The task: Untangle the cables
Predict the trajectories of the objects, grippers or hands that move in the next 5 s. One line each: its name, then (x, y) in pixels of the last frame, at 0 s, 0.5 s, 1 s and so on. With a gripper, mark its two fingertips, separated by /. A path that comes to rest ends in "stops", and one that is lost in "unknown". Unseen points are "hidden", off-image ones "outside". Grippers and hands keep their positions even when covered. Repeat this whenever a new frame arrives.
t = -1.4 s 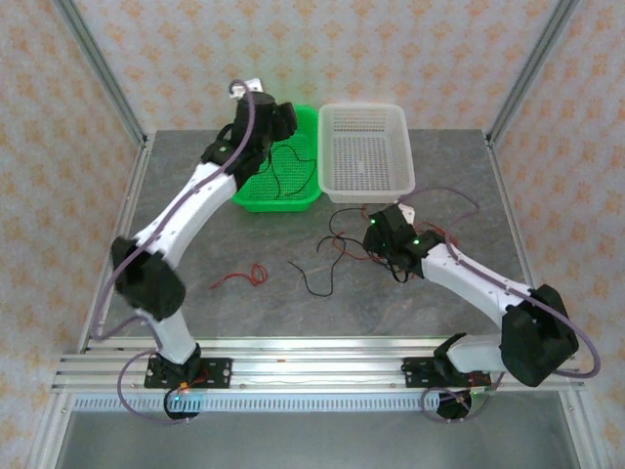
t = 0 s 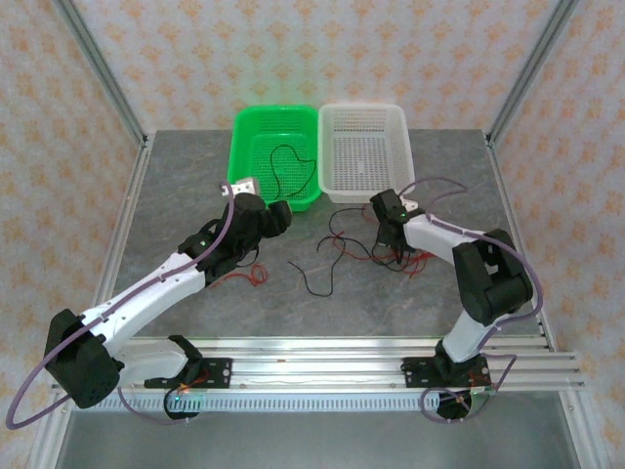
red cable: (408, 245) (400, 232) (390, 200) (387, 159) (382, 115) (377, 93) (367, 128) (358, 166) stops
red cable: (414, 246) (405, 245) (395, 242) (393, 243) (398, 245) stops
robot's left gripper: (258, 212)/(283, 206) (260, 213)/(284, 207) (293, 220)/(317, 223) (332, 206)/(357, 217) (314, 225)/(339, 234) (269, 237)/(293, 240) (262, 243)/(286, 244) (263, 245)/(287, 245) (263, 246)/(288, 246) (264, 258)/(288, 255) (273, 275)/(296, 271)
robot's right gripper: (398, 238)/(398, 238) (398, 200)/(398, 200) (382, 147)/(382, 147) (370, 118)/(370, 118) (389, 42)/(389, 42) (384, 16)/(384, 16) (357, 60)/(357, 60) (355, 131)/(355, 131) (346, 161)/(360, 164) (344, 152)/(364, 156) (357, 145)/(380, 151)

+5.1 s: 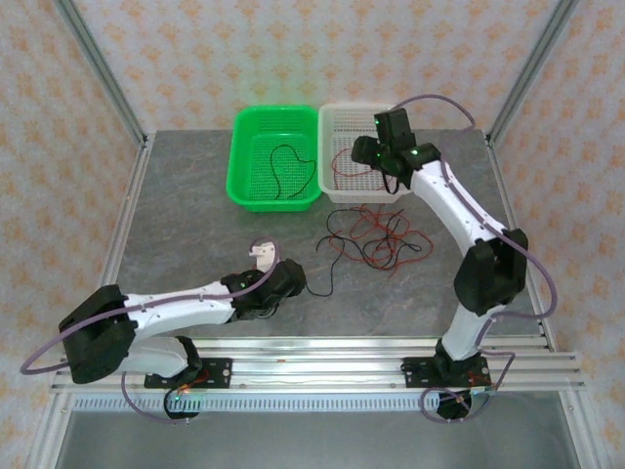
black cable: (323, 267) (323, 267) (323, 267) (322, 266) (321, 256) (317, 254) (312, 249) (298, 229) (269, 182) (251, 145) (252, 138)
robot's left gripper: (275, 276)/(296, 271) (279, 268)/(298, 263) (286, 261)/(302, 257) (293, 259)/(296, 258) (298, 236)/(298, 236) (304, 217)/(304, 217) (304, 201)/(304, 201) (286, 174)/(286, 174) (238, 115)/(238, 115) (221, 71)/(221, 71) (220, 67)/(220, 67)
robot's right gripper: (360, 150)/(383, 156) (371, 168)/(394, 174) (376, 180)/(399, 186) (381, 191)/(402, 197) (366, 222)/(384, 228) (338, 235)/(353, 240) (331, 253)/(344, 256) (333, 254)/(345, 258) (339, 259)/(351, 262) (343, 255)/(358, 260) (344, 247)/(360, 252)

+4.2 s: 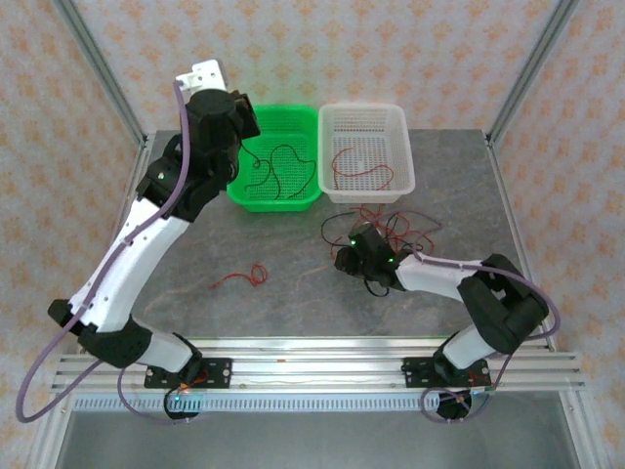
black cable: (255, 158) (249, 136) (254, 139) (270, 164) (276, 181) stops
robot's left gripper: (229, 95)/(229, 95) (216, 66)/(216, 66) (234, 75)/(234, 75) (257, 126)/(257, 126) (270, 158)/(288, 157) (248, 135)/(277, 133) (243, 115)/(277, 112) (257, 142)/(292, 140) (249, 181)/(281, 177) stops
robot's right gripper: (341, 260)/(354, 263) (344, 253)/(359, 258) (346, 247)/(362, 252) (350, 247)/(367, 252) (352, 248)/(369, 254) (368, 247)/(387, 253) (394, 243)/(411, 251) (382, 250)/(395, 255) (375, 259)/(382, 261) (373, 258)/(379, 260) (375, 257)/(375, 257)

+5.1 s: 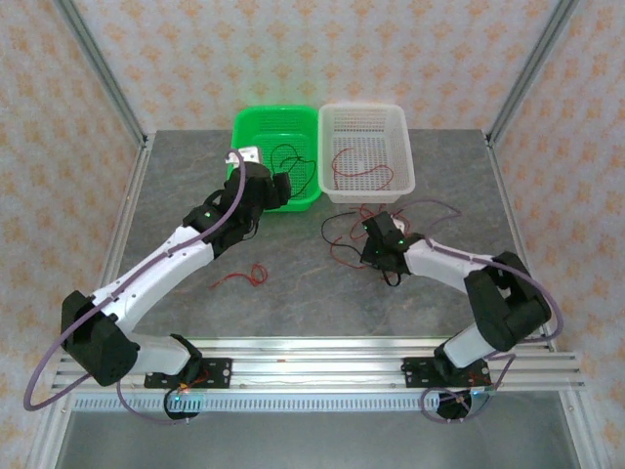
red cable: (394, 240) (383, 236) (378, 227) (382, 211) (399, 177) (411, 128) (390, 128) (375, 154) (371, 170) stops
robot's left gripper: (247, 181)/(280, 177) (262, 192)/(291, 190) (304, 221)/(329, 226) (340, 232)/(364, 241) (337, 232)/(361, 240) (309, 223)/(335, 229) (278, 230)/(312, 236) (266, 231)/(301, 237) (266, 232)/(301, 237) (284, 230)/(322, 234) (301, 243)/(334, 246)
robot's right gripper: (376, 255)/(376, 255) (375, 222)/(375, 222) (372, 202)/(372, 202) (379, 181)/(379, 181) (397, 136)/(397, 136) (406, 70)/(406, 70) (376, 55)/(376, 55) (350, 125)/(350, 125) (353, 150)/(357, 152) (349, 147)/(373, 156) (350, 129)/(382, 139)

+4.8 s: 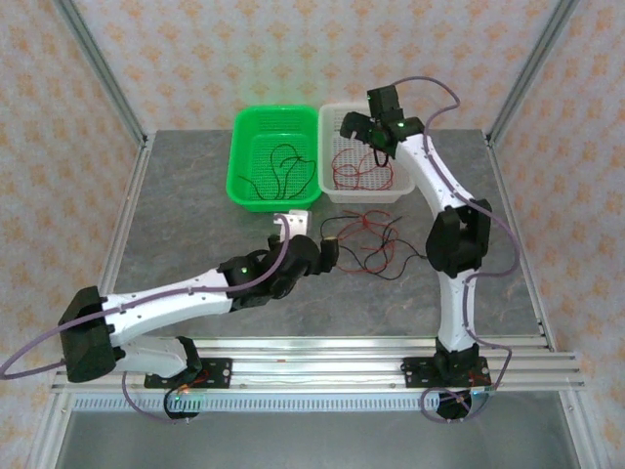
black cable: (357, 244) (357, 244) (357, 244) (357, 244) (357, 244) (357, 244) (357, 244) (359, 242) (364, 234) (369, 219) (364, 203)
robot's left gripper: (294, 236)/(330, 239) (313, 244)/(340, 247) (315, 240)/(338, 242) (312, 234)/(331, 235) (315, 231)/(330, 232) (317, 227)/(324, 228) (319, 226)/(323, 226) (321, 218)/(321, 218) (342, 203)/(342, 203) (354, 187)/(354, 187) (351, 167)/(351, 167)
robot's right gripper: (349, 129)/(380, 140) (363, 142)/(395, 152) (379, 166)/(406, 174) (383, 176)/(407, 183) (384, 177)/(407, 184) (385, 178)/(407, 185) (388, 177)/(410, 184) (390, 177)/(412, 184) (384, 215)/(399, 222) (364, 243)/(373, 248) (369, 256)/(375, 259)

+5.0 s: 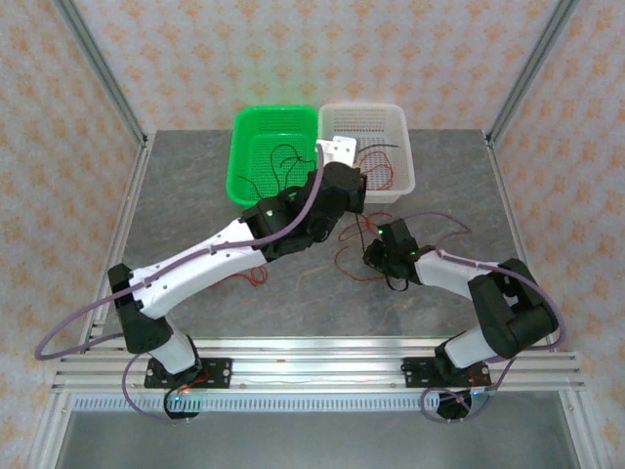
black cable: (364, 203) (326, 163) (288, 123) (270, 97) (267, 89) (278, 103) (285, 144) (279, 172) stops
robot's left gripper: (351, 167)/(351, 167) (318, 130)/(318, 130) (261, 78)/(261, 78) (230, 43)/(230, 43) (226, 24)/(226, 24) (247, 43)/(247, 43) (258, 88)/(258, 88) (273, 134)/(273, 134) (267, 154)/(281, 154) (260, 133)/(285, 131) (250, 125)/(279, 121)
robot's right gripper: (369, 256)/(375, 259) (372, 256)/(378, 259) (373, 251)/(388, 258) (375, 241)/(402, 252) (375, 239)/(402, 249) (376, 239)/(401, 250) (376, 241)/(401, 252) (376, 241)/(401, 252) (375, 243)/(399, 253) (362, 259)/(387, 267) (344, 268)/(366, 269)

